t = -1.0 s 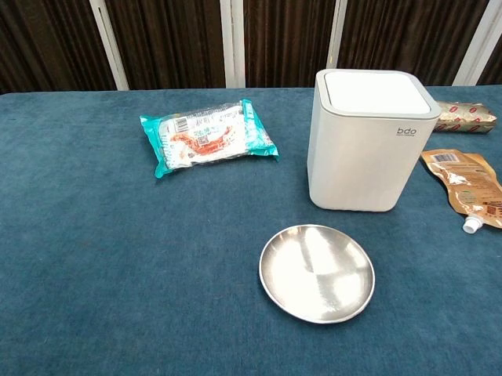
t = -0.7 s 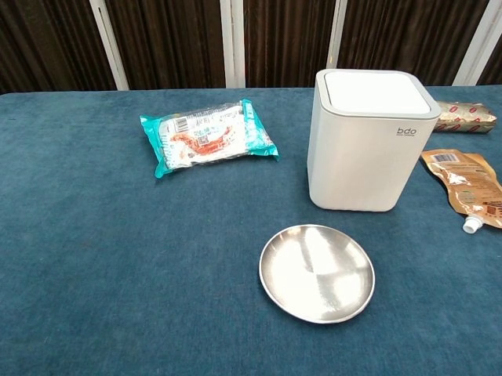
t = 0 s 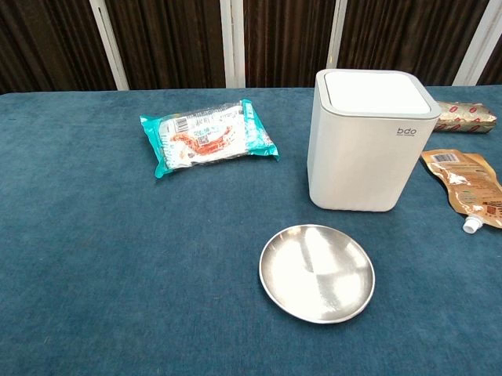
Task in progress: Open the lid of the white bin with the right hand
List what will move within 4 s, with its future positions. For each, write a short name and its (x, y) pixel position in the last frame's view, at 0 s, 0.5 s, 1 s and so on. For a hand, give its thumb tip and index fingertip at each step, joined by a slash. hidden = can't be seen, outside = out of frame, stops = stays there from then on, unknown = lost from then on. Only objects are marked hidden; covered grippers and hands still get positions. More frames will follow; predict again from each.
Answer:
white bin lid: (376, 92) (376, 92) (376, 92) (376, 92) (376, 92) (376, 94) (373, 60) (373, 51) (373, 52)
right robot hand: outside outside outside (469, 81)/(402, 81) (451, 91)/(391, 95) (444, 98)/(387, 104) outside outside outside

